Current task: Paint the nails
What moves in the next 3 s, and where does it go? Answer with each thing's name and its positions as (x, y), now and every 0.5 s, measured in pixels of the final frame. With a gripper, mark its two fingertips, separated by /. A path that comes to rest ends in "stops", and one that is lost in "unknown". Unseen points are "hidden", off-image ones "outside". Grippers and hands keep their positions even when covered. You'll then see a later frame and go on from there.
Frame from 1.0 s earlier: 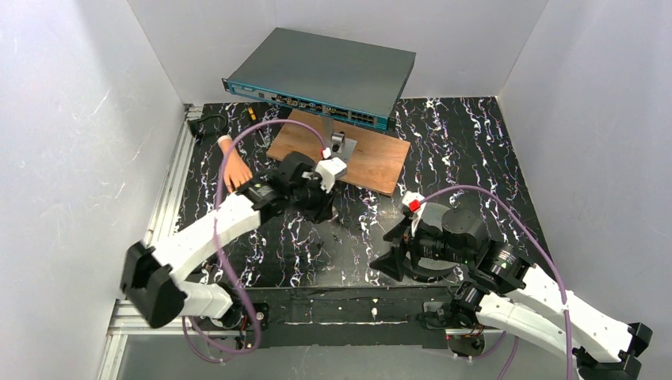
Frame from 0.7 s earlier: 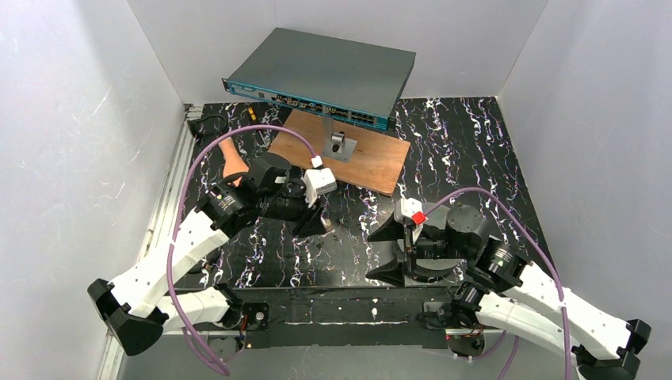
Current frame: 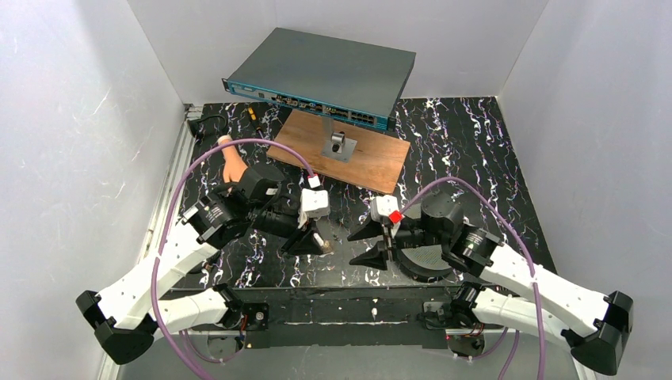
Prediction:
left gripper: (328, 242)/(323, 252) (329, 245)/(325, 256) (331, 244)/(327, 255) (332, 243)/(327, 254) (329, 240)/(326, 257) (322, 236)/(322, 264) (321, 235)/(322, 266)
right gripper: (348, 238)/(350, 262) (336, 237)/(339, 256) (333, 241)/(335, 260) (334, 244)/(332, 257) (334, 247)/(331, 258) (334, 251)/(332, 264) (334, 253)/(332, 266)

